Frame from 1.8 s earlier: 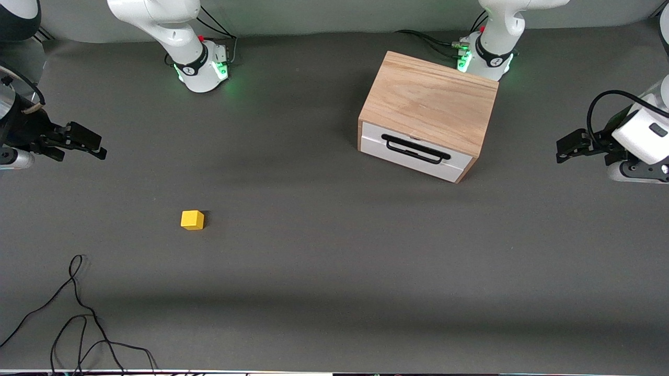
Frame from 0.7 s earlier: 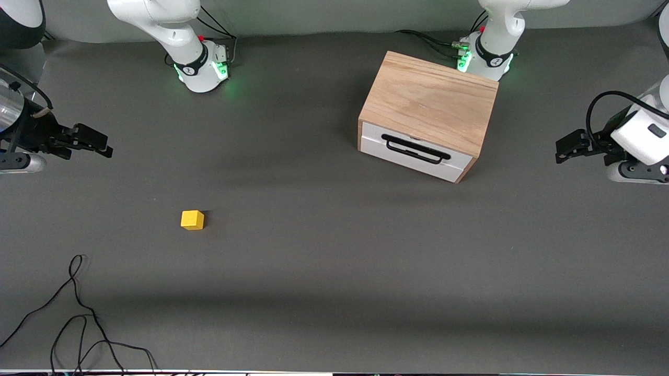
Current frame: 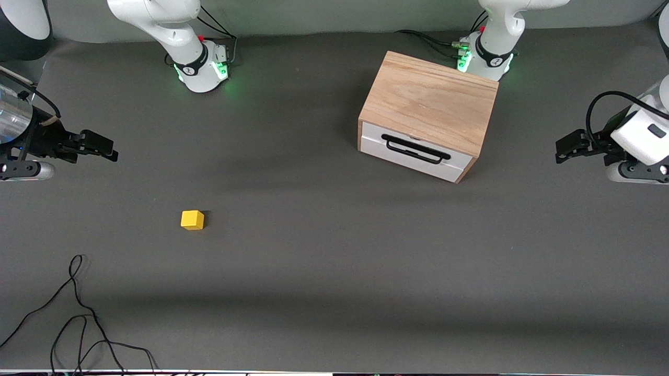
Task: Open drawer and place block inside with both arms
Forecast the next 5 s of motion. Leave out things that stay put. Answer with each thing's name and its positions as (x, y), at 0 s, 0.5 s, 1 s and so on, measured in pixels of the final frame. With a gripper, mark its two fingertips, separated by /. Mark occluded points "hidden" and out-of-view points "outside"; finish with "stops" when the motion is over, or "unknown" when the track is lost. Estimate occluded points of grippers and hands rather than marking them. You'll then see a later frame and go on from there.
robot's right gripper: (78, 159)/(115, 158) (78, 159)/(115, 158) (81, 160)/(118, 158) (86, 161)/(123, 158) (81, 159)/(118, 157) (80, 159)/(117, 157) (80, 159)/(117, 157) (84, 161)/(121, 159) (85, 161)/(122, 159) (94, 165)/(131, 163) (100, 168)/(137, 165)

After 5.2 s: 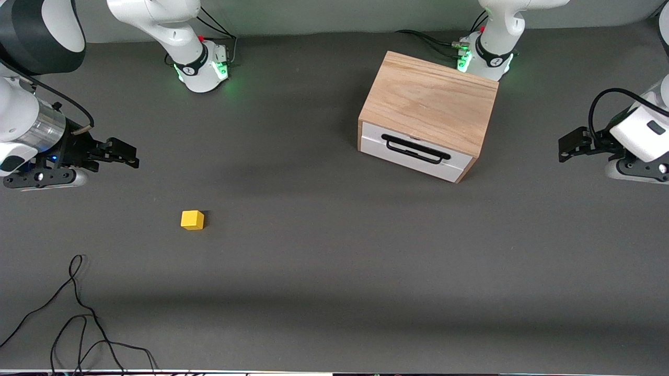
robot's left gripper: (562, 158)/(609, 163) (562, 158)/(609, 163) (562, 158)/(609, 163) (562, 158)/(609, 163) (562, 158)/(609, 163) (562, 158)/(608, 163) (562, 158)/(608, 163) (532, 160)/(575, 156) (453, 158)/(488, 139) (416, 157)/(440, 129) (412, 150)/(430, 120)
robot's right gripper: (99, 168)/(136, 164) (100, 171)/(137, 168) (98, 176)/(135, 173) (100, 179)/(137, 176) (105, 185)/(141, 181) stops

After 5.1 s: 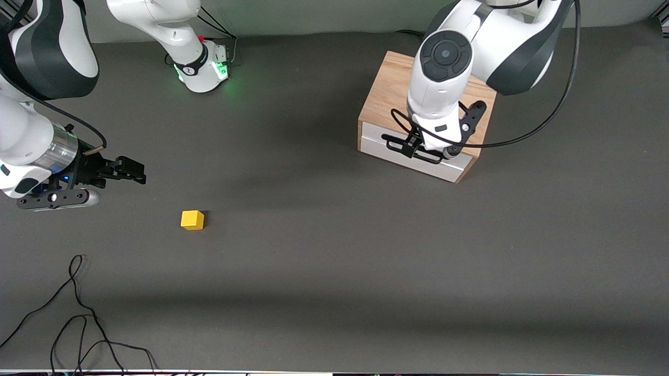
white-fronted wooden drawer: (421, 123) (421, 123) (421, 123) (421, 123) (421, 123) (421, 123) (421, 123) (421, 125) (418, 133) (415, 142) (412, 150)
robot's left gripper: (412, 149)/(430, 119) (409, 159)/(424, 131) (405, 169)/(418, 141) (403, 172)/(416, 144) (402, 174)/(415, 147) (403, 175)/(415, 149) (402, 179)/(414, 153) (401, 183)/(413, 157) (397, 194)/(409, 167) (394, 207)/(405, 179) (390, 216)/(401, 189)
robot's right gripper: (106, 184)/(143, 180) (103, 180)/(140, 176) (94, 179)/(131, 176) (97, 182)/(134, 179) (110, 196)/(146, 193) (98, 202)/(135, 198) stops

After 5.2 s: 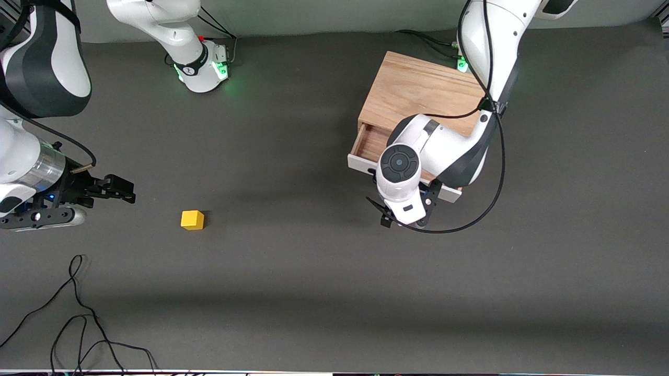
white-fronted wooden drawer: (411, 153) (407, 161) (405, 166) (404, 169) stops
robot's left gripper: (390, 217)/(401, 190) (385, 225)/(396, 198) (382, 231)/(393, 204) (382, 237)/(393, 209) (385, 255)/(395, 225) (445, 251)/(464, 220) (531, 220)/(563, 197) (557, 187)/(599, 178) (572, 172)/(618, 171) (572, 165)/(619, 166) (572, 156)/(618, 158)
robot's right gripper: (94, 203)/(132, 199) (94, 203)/(132, 199) (94, 204)/(132, 199) (94, 204)/(132, 199) (94, 203)/(132, 199) (94, 203)/(132, 199) (91, 208)/(130, 204) (105, 226)/(141, 222) (117, 239)/(151, 236) (150, 242)/(179, 239) (168, 229)/(195, 226)

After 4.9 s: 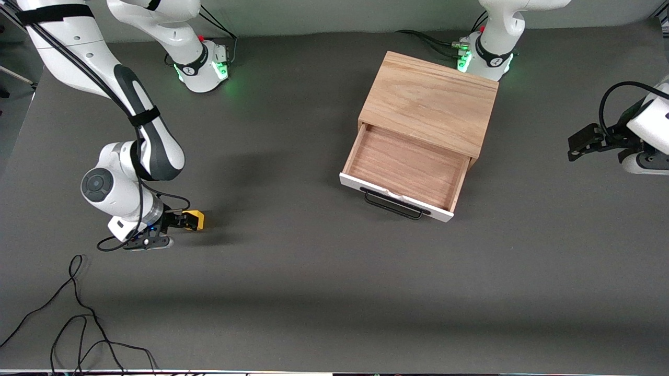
yellow block: (192, 219) (192, 219) (192, 219) (192, 220) (203, 218) (257, 199) (344, 164) (385, 154) (388, 162) stops
robot's right gripper: (167, 230)/(194, 227) (173, 226)/(200, 223) (177, 224)/(202, 221) (185, 225)/(200, 223) (193, 224)/(211, 222) (247, 203)/(267, 202) (335, 167)/(355, 169) (371, 157)/(390, 159) (378, 164)/(396, 166) (379, 167)/(396, 169) (375, 164)/(405, 169)

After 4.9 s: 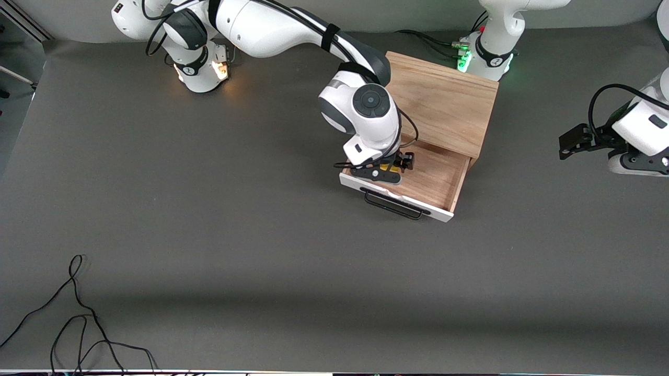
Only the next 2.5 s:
robot's right gripper: (376, 165)/(401, 169) (371, 159)/(403, 164) (306, 179)/(342, 185) (204, 181)/(240, 185) (90, 170)/(124, 173) (68, 158)/(105, 161)

